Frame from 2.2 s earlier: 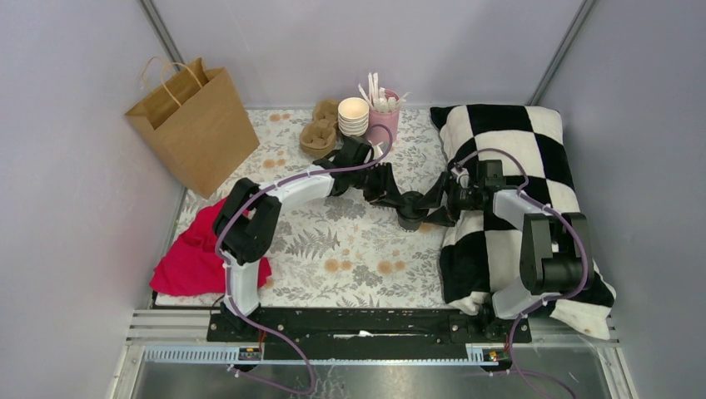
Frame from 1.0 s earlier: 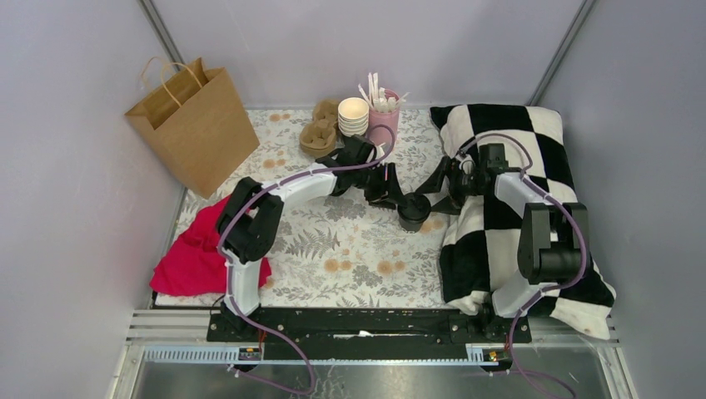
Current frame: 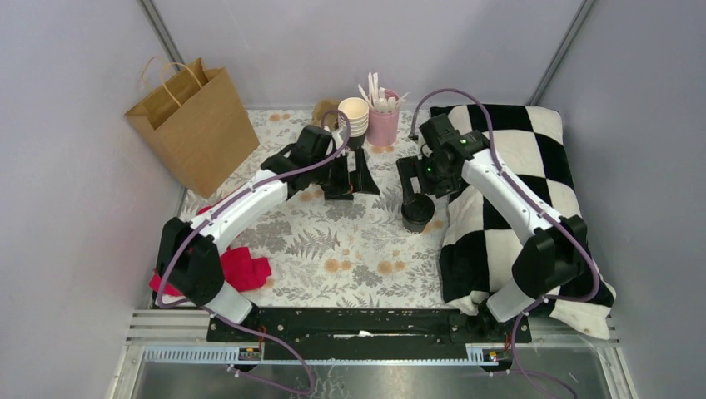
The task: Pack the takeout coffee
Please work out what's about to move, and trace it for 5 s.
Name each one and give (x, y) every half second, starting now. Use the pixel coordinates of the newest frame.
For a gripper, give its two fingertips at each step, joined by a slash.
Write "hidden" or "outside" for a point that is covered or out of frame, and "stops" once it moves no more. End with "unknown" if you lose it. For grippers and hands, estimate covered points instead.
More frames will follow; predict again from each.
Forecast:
black lidded coffee cup: (417, 212) (417, 212) (417, 212) (416, 205) (417, 184) (423, 166) stops
robot's left gripper: (354, 197)/(379, 191) (349, 207)/(374, 200) (349, 209)/(373, 202) (349, 209)/(373, 202) (347, 211)/(372, 204) (331, 205)/(356, 197) (307, 157)/(329, 145) (324, 123)/(337, 118) (339, 105)/(353, 103) (337, 108)/(344, 107) (339, 105)/(339, 105)
robot's right gripper: (406, 202)/(436, 196) (403, 210)/(433, 200) (406, 216)/(435, 205) (407, 212)/(433, 202) (404, 179)/(430, 172) (411, 165)/(440, 160) (408, 154)/(440, 152) (414, 192)/(445, 191) (413, 195)/(444, 195) stops

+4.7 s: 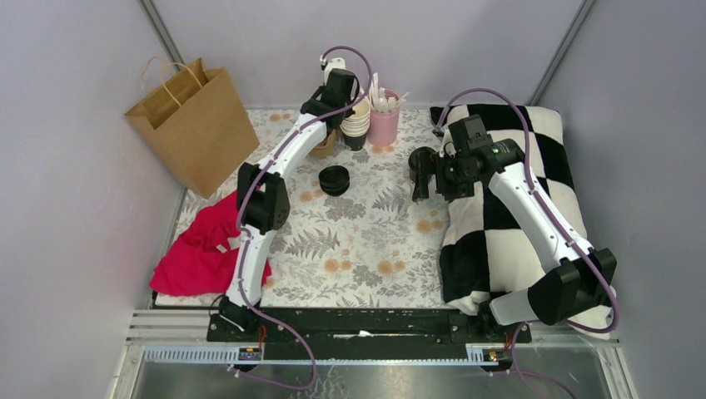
black paper cup with white interior: (355, 115) (355, 114) (355, 114) (359, 114) (346, 100) (358, 162) (369, 220) (366, 225) stops
robot's left gripper: (338, 106)/(341, 106) (339, 105)/(339, 105) (334, 101)/(334, 101) (333, 102)/(333, 102) (329, 94)/(329, 94) (334, 139)/(334, 139) (356, 204)/(356, 204) (352, 206)/(359, 207) (312, 177)/(332, 173) (319, 185)/(329, 182) (316, 176)/(327, 174)
robot's right gripper: (414, 199)/(444, 198) (414, 199)/(444, 198) (414, 199)/(444, 198) (414, 199)/(444, 198) (414, 200)/(444, 199) (412, 197)/(442, 195) (412, 207)/(440, 207) (410, 208)/(438, 210) stops

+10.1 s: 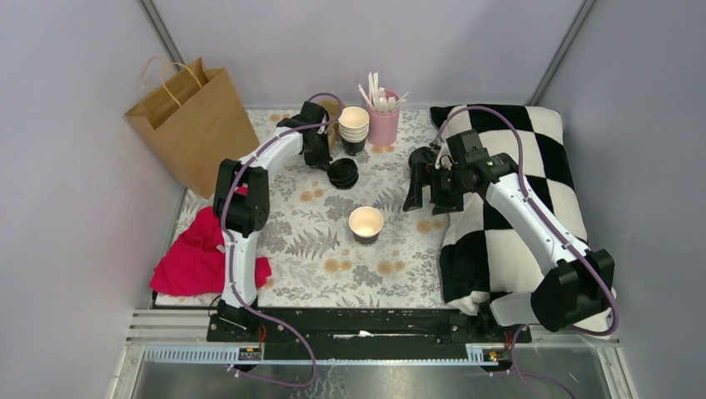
black plastic lid: (343, 170) (343, 170) (342, 171) (342, 171) (343, 169) (341, 158) (346, 135) (357, 107) (366, 101) stops
robot's left gripper: (326, 168)/(328, 168) (326, 171)/(327, 171) (327, 171)/(327, 171) (326, 170)/(326, 170) (327, 165)/(327, 165) (325, 156)/(325, 156) (329, 138)/(329, 138) (344, 118)/(344, 118) (357, 113)/(357, 113) stops
robot's right gripper: (404, 209)/(432, 212) (404, 209)/(432, 212) (404, 209)/(432, 212) (404, 209)/(432, 212) (404, 208)/(432, 211) (404, 208)/(432, 211) (396, 191)/(422, 195) (376, 132)/(385, 141) (371, 114)/(369, 125) (373, 111)/(368, 124) (371, 105)/(365, 121)

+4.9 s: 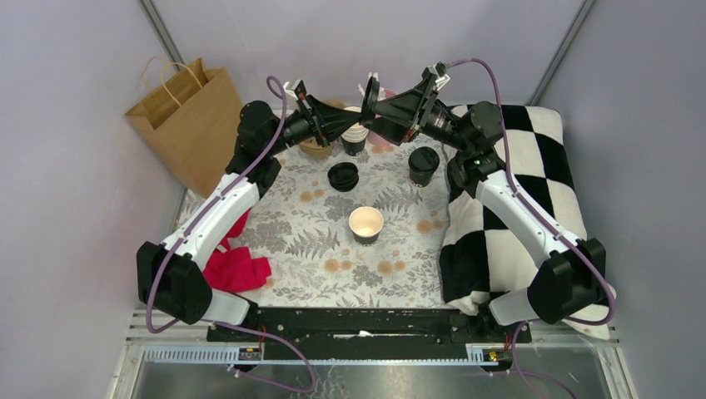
black plastic lid: (370, 100) (365, 100) (368, 105) (369, 108) (364, 109) (366, 109) (364, 109) (366, 110) (365, 110) (365, 111) (372, 172)
robot's left gripper: (361, 113)/(361, 113) (361, 115)/(361, 115) (361, 119)/(361, 119) (360, 119)/(360, 119) (361, 122)/(361, 122) (361, 122)/(361, 122) (361, 123)/(361, 123) (361, 123)/(361, 123) (361, 123)/(361, 123) (359, 140)/(359, 122) (320, 174)/(330, 152)
robot's right gripper: (371, 106)/(365, 122) (372, 102)/(365, 118) (369, 105)/(365, 122) (371, 102)/(365, 118) (370, 102)/(366, 119) (369, 103)/(365, 120) (370, 103)/(365, 119) (369, 104)/(366, 120) (369, 105)/(366, 120) (368, 106)/(366, 121) (369, 166)/(383, 170)

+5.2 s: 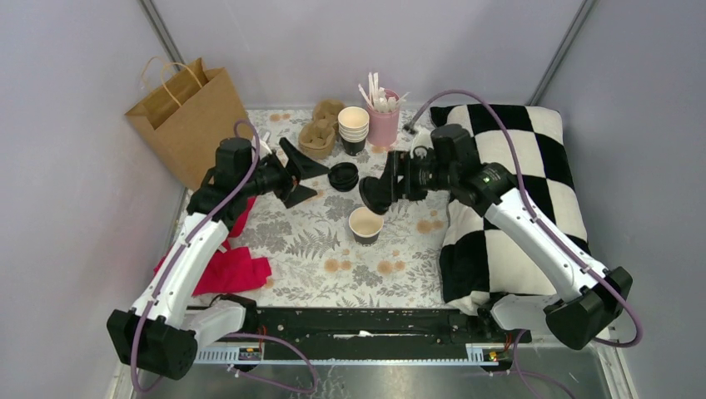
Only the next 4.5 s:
black plastic lid: (374, 195) (376, 214) (368, 221) stops
robot's left gripper: (317, 190)/(328, 169) (311, 208)/(327, 192) (310, 226)/(326, 216) (313, 227)/(328, 220) (314, 228)/(329, 221) (313, 231)/(329, 224) (313, 231)/(329, 225) (313, 231)/(329, 225) (313, 231)/(329, 225) (323, 230)/(338, 221)
robot's right gripper: (369, 196)/(388, 194) (373, 225)/(394, 210) (364, 236)/(384, 218) (361, 232)/(381, 214) (354, 224)/(376, 206) (357, 230)/(379, 211) (355, 227)/(377, 208) (355, 226)/(377, 207) (355, 226)/(378, 207) (372, 223)/(401, 212)

